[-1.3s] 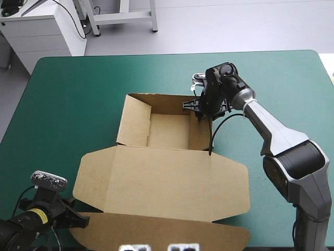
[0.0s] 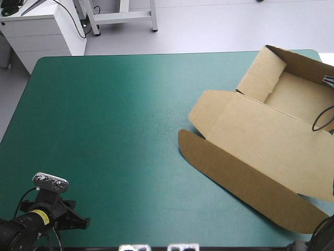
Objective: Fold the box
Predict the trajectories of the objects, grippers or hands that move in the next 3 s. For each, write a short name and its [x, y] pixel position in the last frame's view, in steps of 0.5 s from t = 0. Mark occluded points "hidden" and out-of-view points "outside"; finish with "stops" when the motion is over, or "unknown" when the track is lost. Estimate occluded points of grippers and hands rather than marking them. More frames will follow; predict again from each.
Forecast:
brown cardboard box: [280, 138] [287, 142] [294, 146] stops

